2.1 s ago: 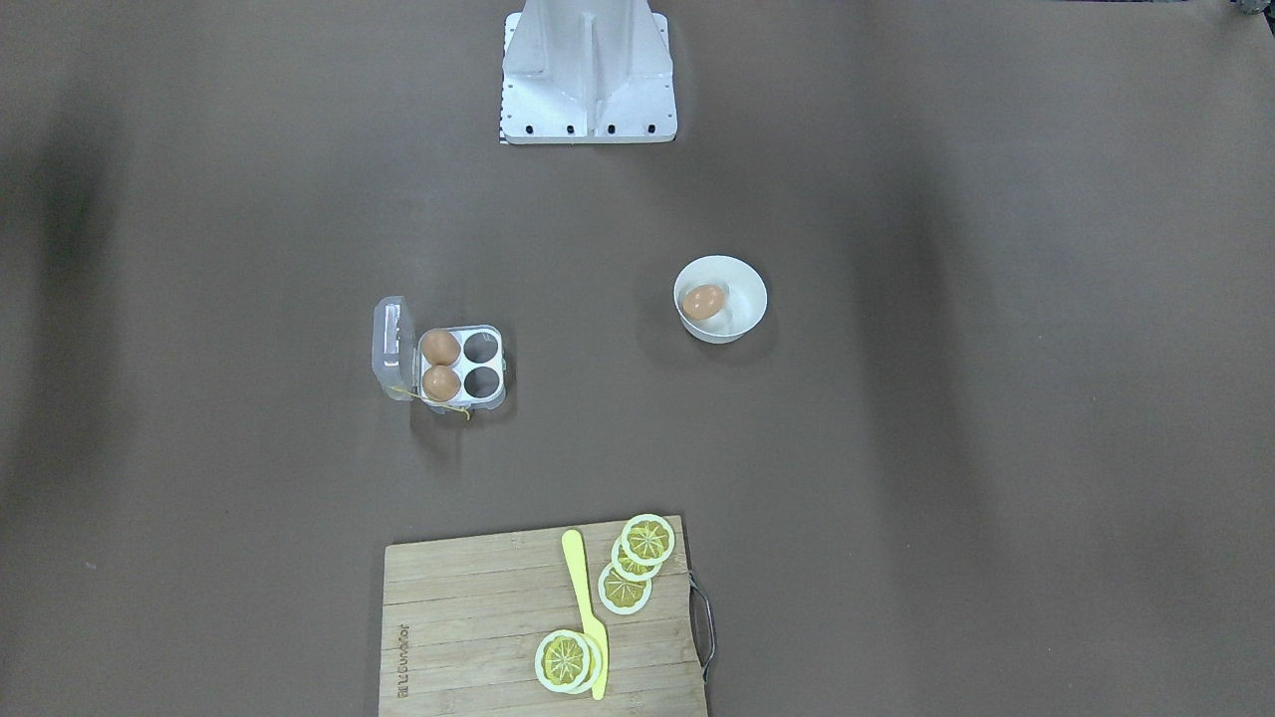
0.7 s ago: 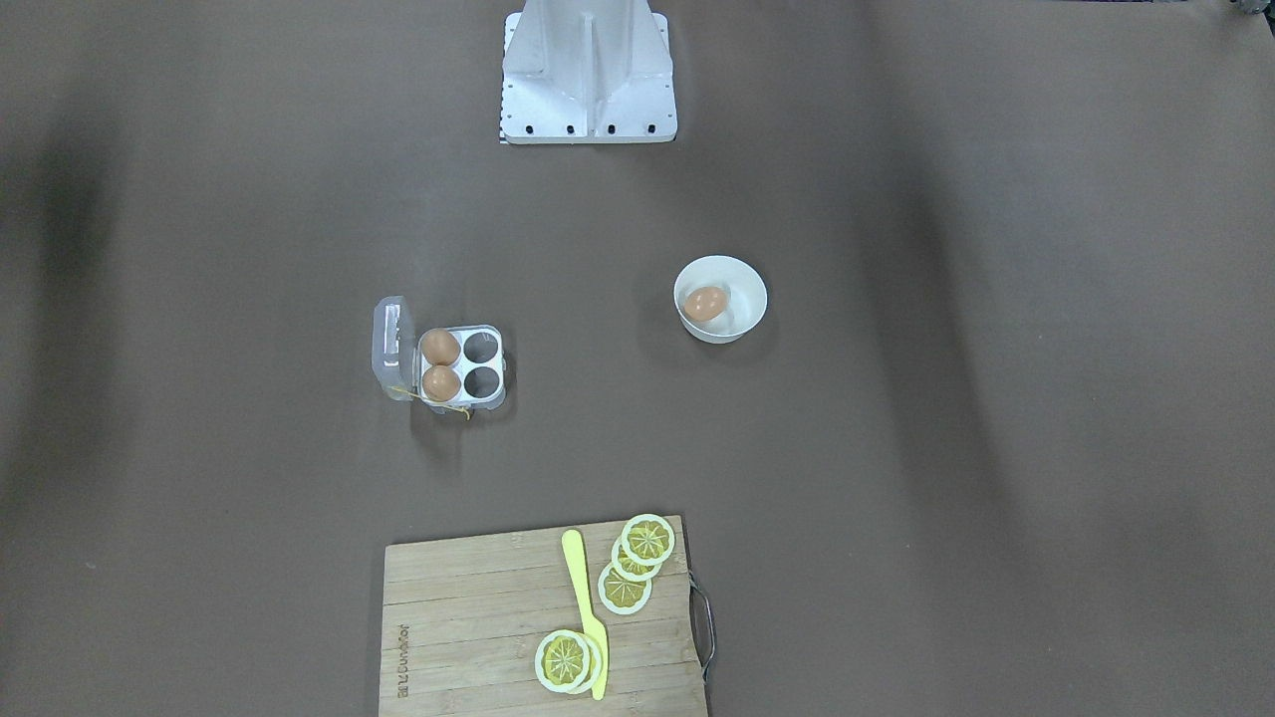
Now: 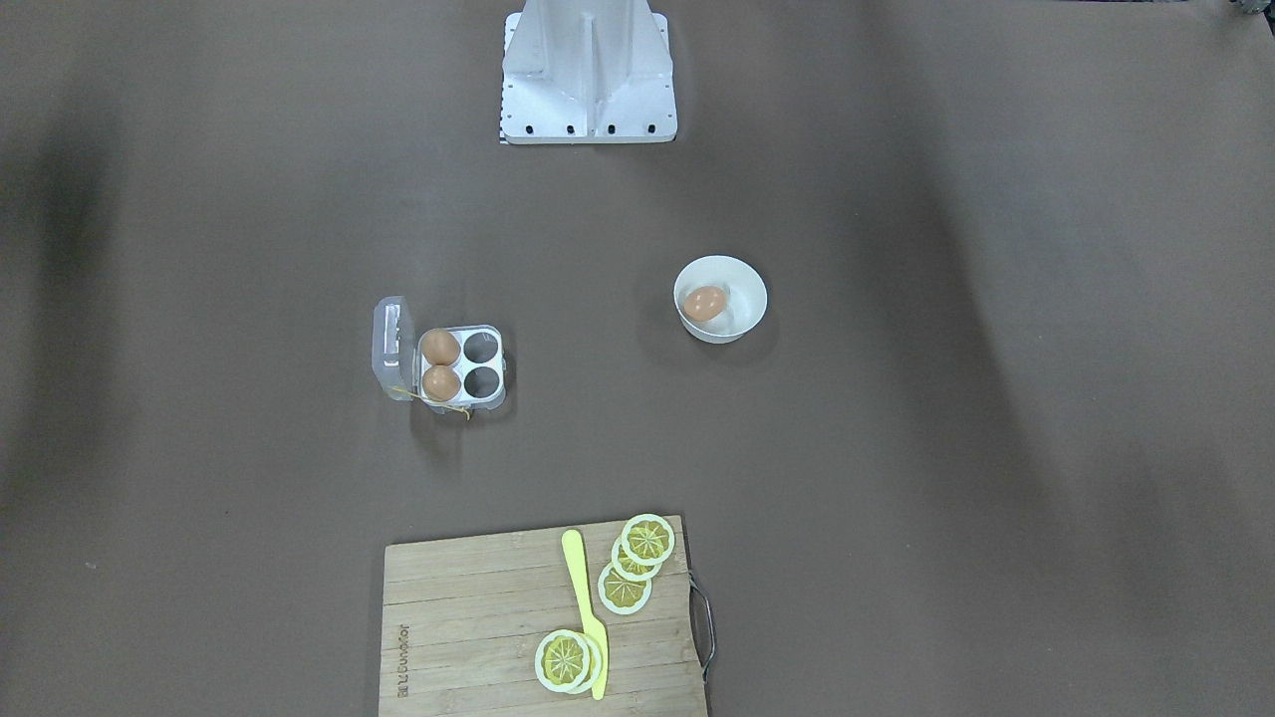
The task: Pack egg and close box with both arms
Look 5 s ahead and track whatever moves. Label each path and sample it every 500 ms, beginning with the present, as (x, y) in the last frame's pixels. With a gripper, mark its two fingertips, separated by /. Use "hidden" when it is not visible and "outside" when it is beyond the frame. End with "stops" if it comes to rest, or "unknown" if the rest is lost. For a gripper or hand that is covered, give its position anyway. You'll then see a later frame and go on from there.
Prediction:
robot's left gripper: outside outside outside/(1224, 316) (1123, 345)/(1045, 315) (907, 338)/(838, 295) (829, 315)/(768, 270) (788, 300)/(732, 256) (755, 297)/(713, 265) (743, 303)/(711, 280) (739, 305)/(707, 281) (730, 308)/(698, 284)

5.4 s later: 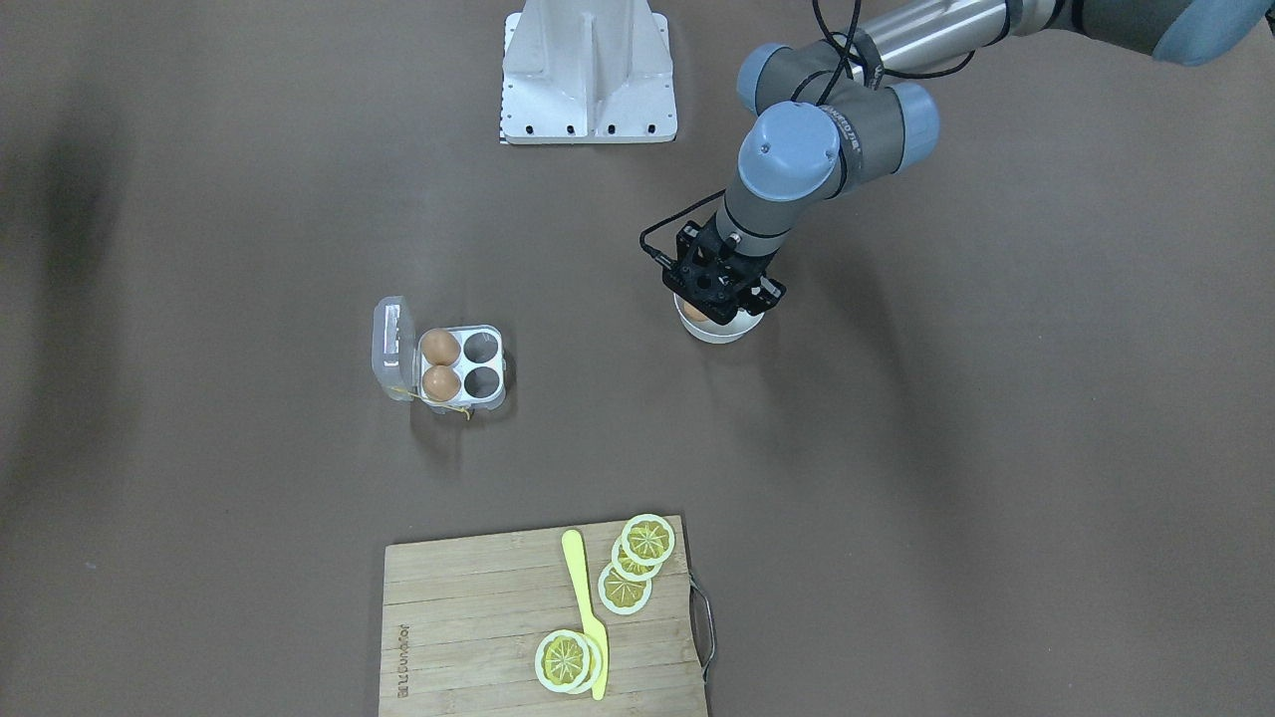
brown egg: (703, 303) (703, 303) (703, 303) hidden hidden hidden hidden hidden hidden (484, 380) (480, 371)
robot's left gripper: (730, 310)/(698, 286) (728, 310)/(696, 286) (726, 312)/(695, 288) (724, 322)/(695, 300) (716, 321)/(691, 301) (714, 306)/(688, 284) (701, 305)/(673, 282) (615, 344)/(584, 319) (554, 389)/(522, 363) (521, 396)/(492, 371) (497, 379)/(469, 354)

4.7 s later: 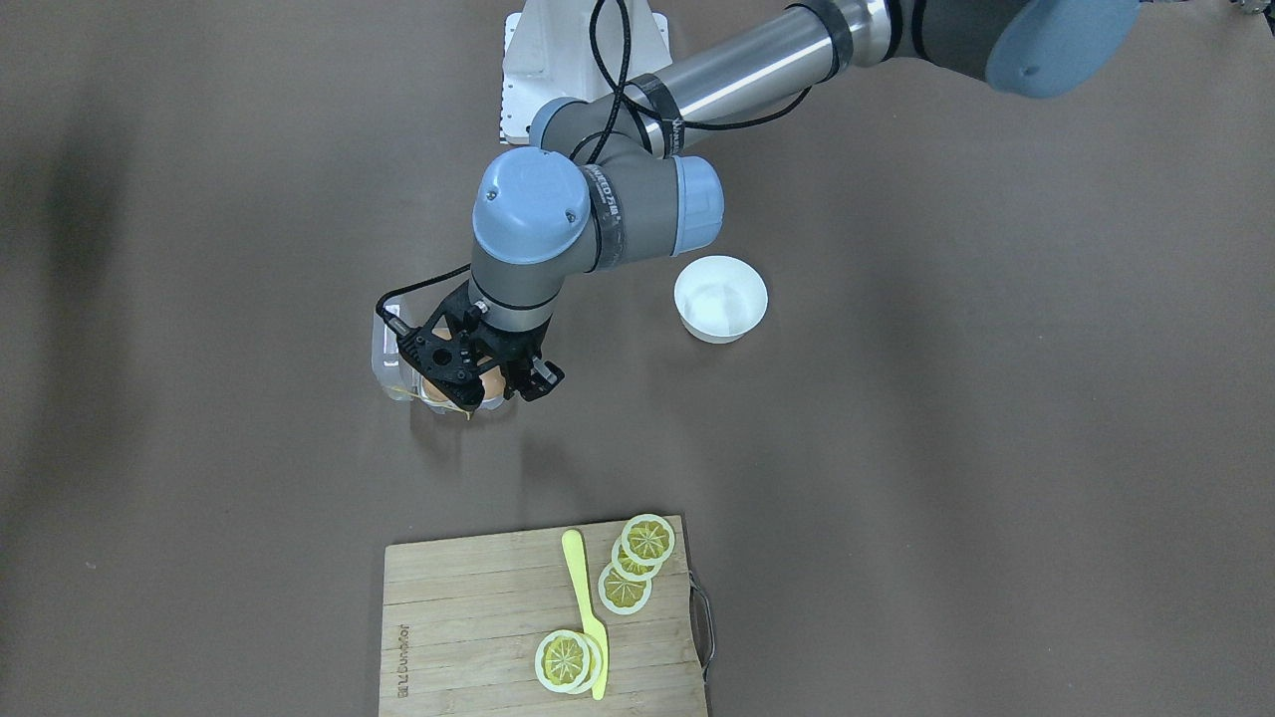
brown egg: (484, 380) (478, 366) (472, 352) (474, 349) stops
robot's left gripper: (510, 391)/(481, 366) (492, 371)/(466, 345) (497, 363)/(472, 339) (495, 362)/(468, 337) (501, 374)/(447, 327) (561, 405)/(494, 355) (780, 435)/(698, 389) (1059, 417)/(970, 382) outside/(1208, 311) outside outside

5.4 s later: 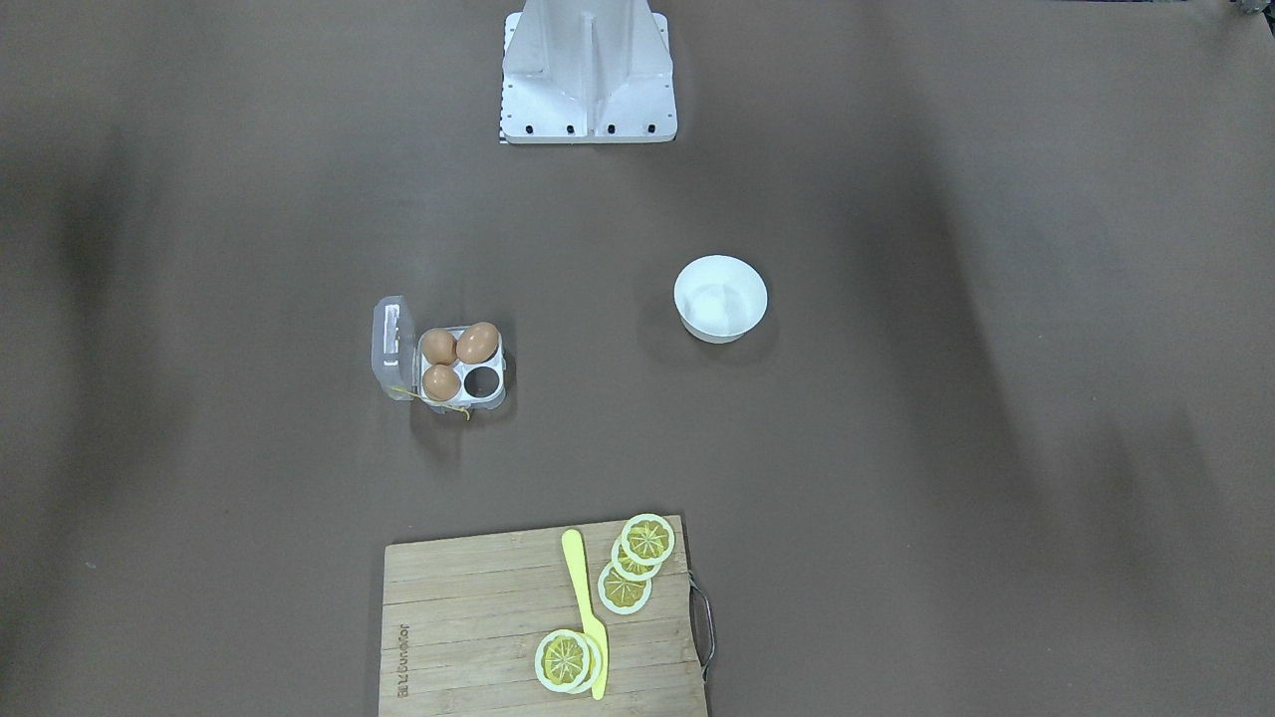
robot's right gripper: outside outside (96, 307)/(96, 307) (210, 338)/(210, 338) (284, 348)/(284, 348) (332, 350)/(332, 350) (363, 371)/(363, 371) (395, 383)/(395, 383) (434, 393)/(434, 393) (353, 427)/(333, 440) (164, 424)/(76, 458)

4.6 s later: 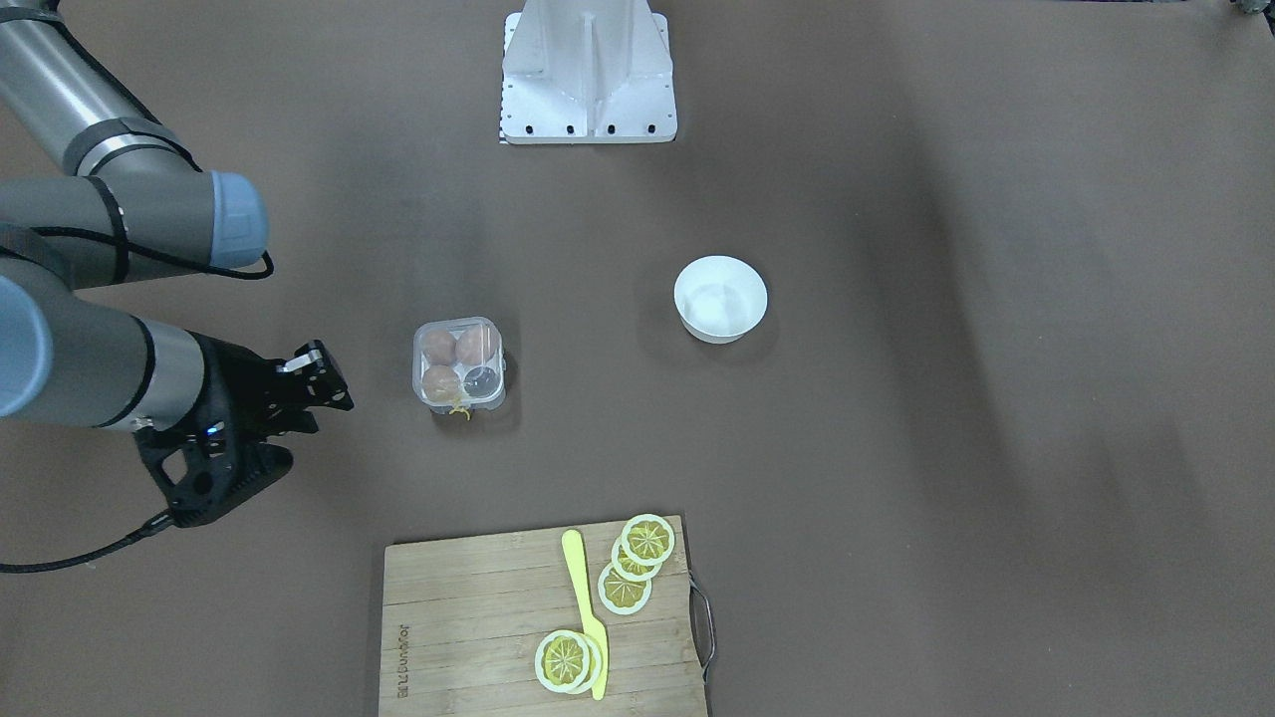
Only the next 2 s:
robot's right gripper: (338, 428)/(310, 445) (143, 423)/(51, 456) outside outside outside

